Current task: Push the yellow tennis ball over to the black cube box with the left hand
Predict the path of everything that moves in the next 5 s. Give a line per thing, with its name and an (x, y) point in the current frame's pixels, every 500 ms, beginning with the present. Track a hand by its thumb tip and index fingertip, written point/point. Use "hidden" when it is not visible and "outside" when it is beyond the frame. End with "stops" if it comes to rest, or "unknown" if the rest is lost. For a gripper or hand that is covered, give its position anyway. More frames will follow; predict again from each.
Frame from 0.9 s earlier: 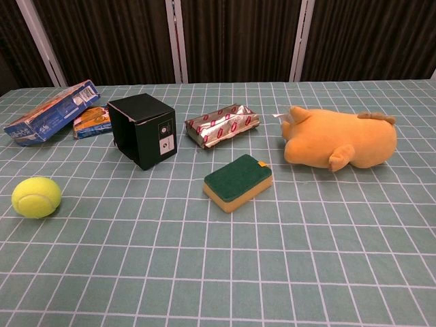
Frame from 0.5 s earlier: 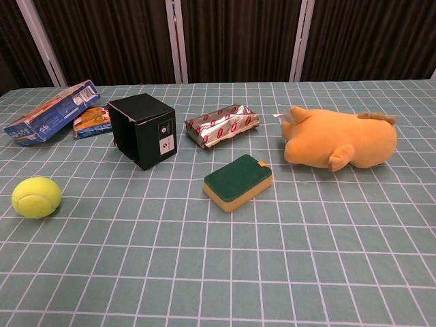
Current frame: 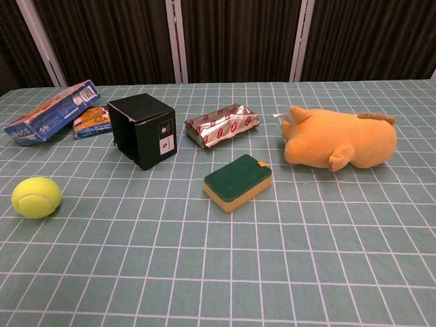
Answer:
yellow tennis ball: (36, 198) (36, 198) (40, 196) (52, 189) (70, 181) (86, 177) (102, 173) (111, 171) (113, 164) (119, 156) (121, 154)
five-fingered robot hand: outside outside outside (4, 236)/(12, 223) (23, 223)/(34, 211) (43, 216)/(56, 204) (59, 215)/(77, 198) (73, 222)/(99, 199) (92, 217)/(121, 191) (91, 208)/(119, 184) (93, 201)/(118, 180)

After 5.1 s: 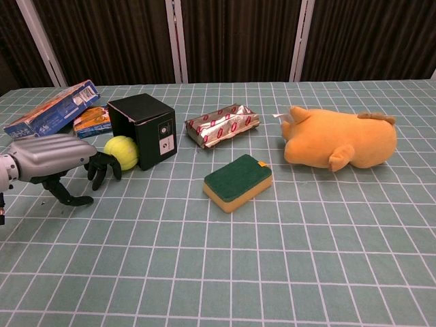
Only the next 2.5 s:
yellow tennis ball: (121, 153) (123, 144) (136, 138) (144, 135) stops
five-fingered robot hand: (93, 200)/(119, 179) (108, 188)/(132, 167) (109, 187)/(135, 165) (103, 189)/(138, 161) (92, 190)/(139, 158) outside

